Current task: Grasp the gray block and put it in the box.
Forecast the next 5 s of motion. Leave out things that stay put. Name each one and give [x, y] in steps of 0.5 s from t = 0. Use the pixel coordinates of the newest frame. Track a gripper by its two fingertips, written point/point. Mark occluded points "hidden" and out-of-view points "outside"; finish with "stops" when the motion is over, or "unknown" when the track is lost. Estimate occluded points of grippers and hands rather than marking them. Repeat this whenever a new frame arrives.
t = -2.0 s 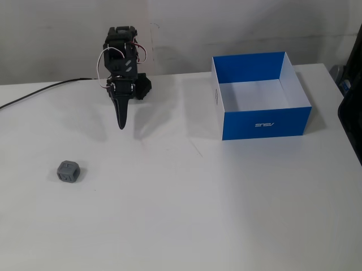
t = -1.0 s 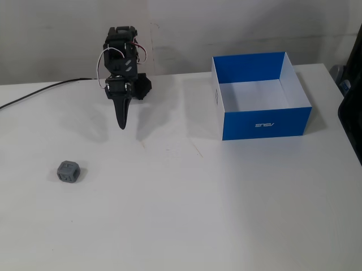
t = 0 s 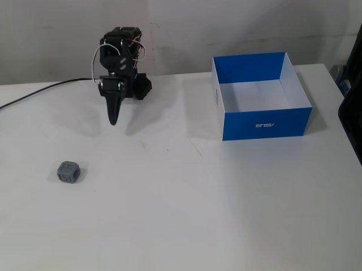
gray block: [68, 172] [68, 172] [68, 172] [68, 172] [68, 172] [68, 172] [68, 172] [68, 172] [74, 167] [75, 164] [79, 154]
black gripper: [113, 125]/[114, 123] [97, 126]/[102, 123] [80, 128]/[90, 123] [66, 132]/[79, 125] [62, 146]/[78, 134] [58, 160]/[76, 143] [55, 171]/[76, 149] [54, 177]/[76, 154] [63, 173]/[76, 158] [66, 171]/[75, 158] [70, 162]/[79, 148]

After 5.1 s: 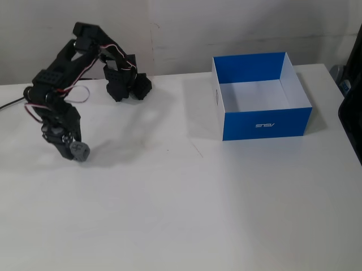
gray block: [80, 151] [87, 129] [105, 112] [136, 96] [166, 79] [192, 69] [214, 63] [234, 64] [242, 86] [245, 108] hidden
black gripper: [71, 159]/[80, 146] [79, 135]/[86, 123] [101, 117]/[106, 107] [133, 99]/[132, 93] [166, 81]/[159, 79] [194, 69]/[183, 71] [220, 62]/[206, 67] [239, 63]/[223, 66] [255, 64]/[234, 65] [254, 65]/[236, 67] [225, 71]/[220, 72]

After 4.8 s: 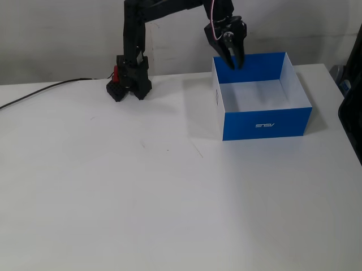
black gripper: [240, 68]/[234, 69] [201, 76]/[199, 76] [151, 87]/[150, 86] [123, 100]/[123, 98] [109, 120]/[110, 118] [113, 124]/[114, 123] [117, 129]/[117, 128] stops

